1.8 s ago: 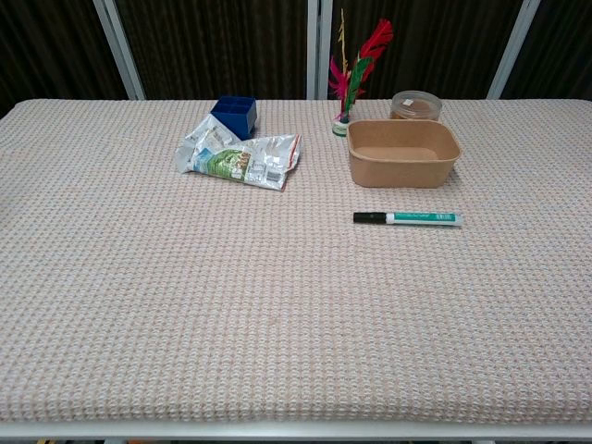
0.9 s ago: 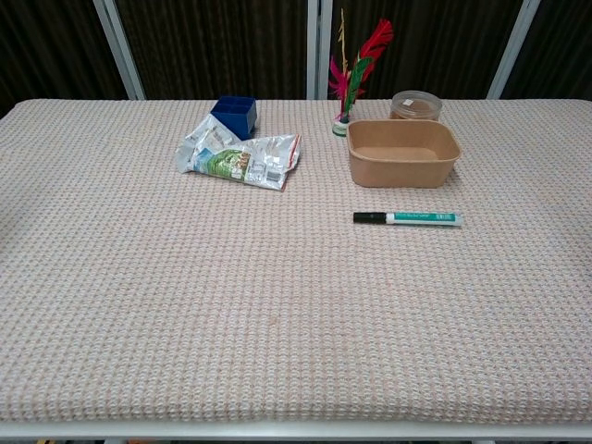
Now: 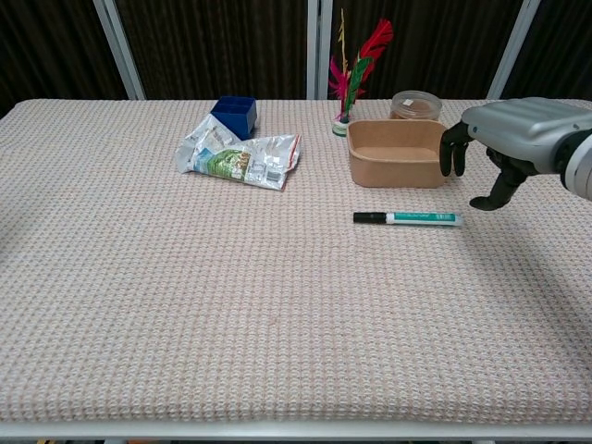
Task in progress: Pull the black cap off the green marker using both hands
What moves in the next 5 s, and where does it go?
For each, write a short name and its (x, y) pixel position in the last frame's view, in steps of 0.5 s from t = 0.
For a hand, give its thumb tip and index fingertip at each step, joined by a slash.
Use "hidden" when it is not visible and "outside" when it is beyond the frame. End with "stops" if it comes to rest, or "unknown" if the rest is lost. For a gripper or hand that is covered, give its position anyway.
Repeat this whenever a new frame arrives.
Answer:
green and white marker: (416, 218) (416, 218) (416, 218) (416, 218) (416, 218) (416, 219) (417, 219) (423, 171) (422, 115) (376, 111) (349, 113)
black marker cap: (369, 217) (369, 217) (369, 217) (369, 217) (369, 217) (369, 217) (372, 223) (376, 174) (370, 116) (324, 110) (299, 112)
left robot hand: outside outside outside outside outside outside outside outside outside (85, 145)/(108, 55) (169, 137)/(183, 60)
right robot hand: (472, 203)/(446, 174) (459, 209)/(437, 184) (450, 218)/(432, 197) (447, 223)/(430, 205) (442, 224)/(427, 208) (438, 228)/(424, 212) (439, 224)/(426, 210) (446, 179)/(434, 163) (446, 126)/(435, 107) (402, 122)/(391, 102) (376, 125)/(365, 105)

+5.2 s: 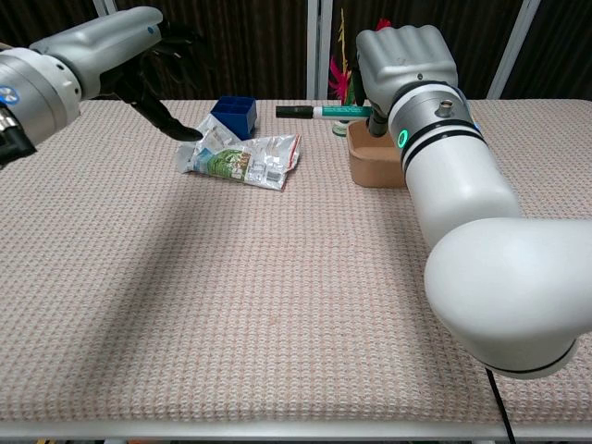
green and white marker: (344, 113) (347, 113) (327, 118) (318, 120) (312, 123) (308, 125) (312, 125) (353, 134) (372, 170) (374, 213) (371, 230)
black marker cap: (294, 112) (297, 112) (278, 117) (270, 120) (264, 123) (261, 124) (258, 126) (220, 144) (225, 178) (238, 202) (242, 208)
left robot hand: (200, 137)/(209, 65) (240, 140)/(247, 83) (251, 140)/(254, 95) (255, 145)/(257, 109) (253, 142)/(253, 117) (253, 137)/(253, 117) (251, 138)/(251, 119) (212, 158)/(212, 139) (219, 190)/(219, 174) (218, 211)/(222, 176) (152, 187)/(157, 128)
right robot hand: (370, 125)/(360, 105) (372, 125)/(361, 105) (352, 129)/(342, 110) (342, 133)/(333, 113) (335, 135)/(327, 116) (332, 137)/(323, 117) (339, 137)/(330, 117) (381, 146)/(373, 128) (402, 181)/(393, 163) (403, 206)/(390, 175) (481, 185)/(466, 134)

